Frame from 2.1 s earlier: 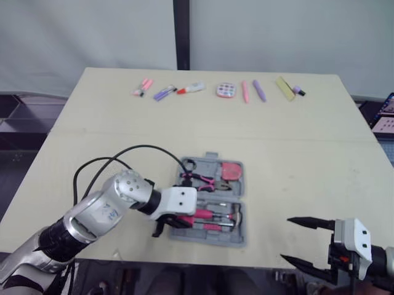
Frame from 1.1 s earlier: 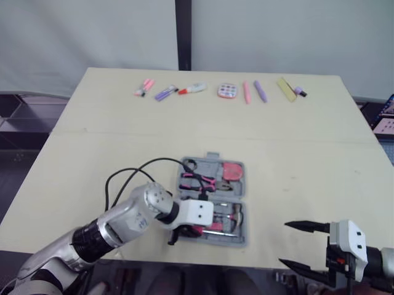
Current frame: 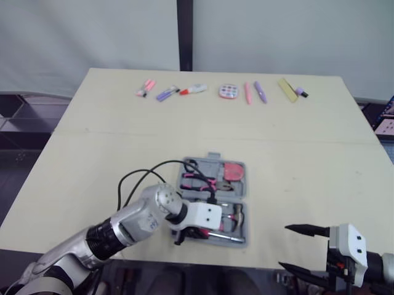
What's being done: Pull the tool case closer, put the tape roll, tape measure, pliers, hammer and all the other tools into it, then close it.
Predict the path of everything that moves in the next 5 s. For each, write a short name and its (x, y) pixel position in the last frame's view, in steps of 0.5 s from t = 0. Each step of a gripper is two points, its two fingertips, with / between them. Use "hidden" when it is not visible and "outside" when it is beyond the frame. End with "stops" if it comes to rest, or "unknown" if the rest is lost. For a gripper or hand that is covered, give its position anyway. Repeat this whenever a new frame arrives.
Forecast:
left gripper: (207, 238)/(209, 230) (206, 251)/(211, 219) (200, 230)/(201, 221) (200, 223)/(200, 221) (205, 232)/(205, 230) (205, 235)/(205, 232) (204, 235)/(204, 233) (202, 232)/(202, 229) (198, 225)/(198, 223) (194, 219)/(194, 216) (152, 221)/(151, 220)
right gripper: (278, 262)/(284, 227) (278, 261)/(284, 225) (276, 258)/(283, 223) (276, 255)/(283, 220) (277, 253)/(285, 219) (278, 256)/(285, 221) (278, 256)/(285, 221) (278, 254)/(285, 219) (276, 250)/(284, 215) (275, 246)/(283, 211) (270, 242)/(276, 216)

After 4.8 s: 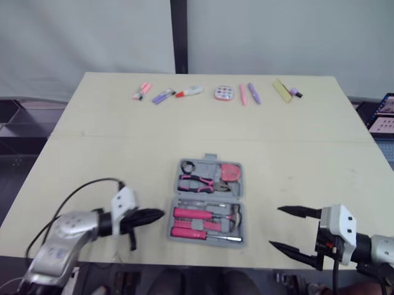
grey tool case: (209, 202) (209, 202) (209, 202) (209, 202) (209, 202) (209, 202) (209, 204) (209, 207) (210, 213) (210, 216) (210, 218)
pink-handled screwdriver: (202, 234) (202, 234) (202, 234) (202, 234) (202, 234) (202, 234) (203, 237) (205, 241) (205, 249) (204, 252) (204, 255)
pink-handled hammer: (210, 214) (210, 214) (210, 214) (210, 214) (210, 214) (210, 214) (210, 217) (211, 220) (210, 227) (210, 230) (210, 232)
pink and black pliers: (204, 184) (204, 184) (204, 184) (204, 184) (204, 184) (204, 184) (204, 186) (204, 189) (203, 195) (203, 197) (203, 199)
pink tape measure: (231, 171) (231, 171) (231, 171) (231, 171) (231, 171) (231, 171) (230, 172) (230, 174) (230, 179) (230, 182) (230, 184)
black tape roll: (190, 165) (190, 165) (190, 165) (190, 165) (190, 165) (190, 165) (187, 168) (186, 171) (186, 177) (185, 178) (185, 180)
clear tester screwdriver: (204, 203) (204, 203) (204, 203) (204, 203) (204, 203) (204, 203) (203, 205) (204, 209) (204, 216) (203, 218) (203, 220)
left gripper: (164, 214)/(164, 212) (134, 233)/(133, 231) (142, 209)/(141, 207) (164, 205)/(159, 192) (174, 197)/(171, 188) (177, 193)/(176, 191) (180, 197)/(180, 195) (181, 200)/(180, 199) (181, 207)/(180, 206) (180, 209)/(179, 208) (179, 211)/(179, 210)
right gripper: (268, 242)/(277, 208) (272, 242)/(275, 228) (274, 222)/(275, 220) (263, 208)/(264, 206) (255, 201)/(256, 199) (248, 200)/(248, 198) (240, 200)/(241, 199) (239, 202)/(240, 201) (239, 209)/(240, 207) (239, 211)/(240, 210) (239, 213)/(240, 211)

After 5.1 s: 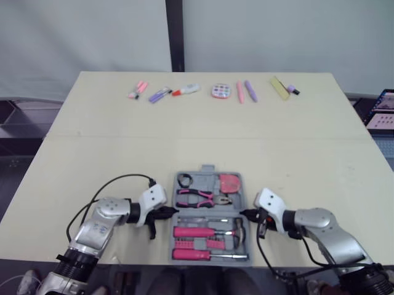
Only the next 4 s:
grey tool case: (210, 218) (210, 218) (210, 218) (210, 218) (209, 218) (207, 217) (205, 216) (209, 235) (211, 238)
black tape roll: (185, 180) (185, 180) (185, 180) (185, 180) (183, 180) (179, 179) (175, 178) hidden hidden
left gripper: (179, 211)/(179, 210) (158, 206)/(158, 204) (169, 241)/(169, 238) (185, 251)/(185, 249) (189, 253)/(188, 251) (190, 254)/(190, 251) (191, 254)/(191, 251) (155, 277)/(154, 273) (125, 227)/(124, 225)
right gripper: (239, 213)/(240, 211) (253, 214)/(254, 213) (259, 194)/(260, 192) (247, 190)/(253, 184) (238, 186)/(243, 183) (228, 181)/(232, 180) (219, 177)/(222, 176) (249, 247)/(251, 221) (267, 254)/(276, 223)

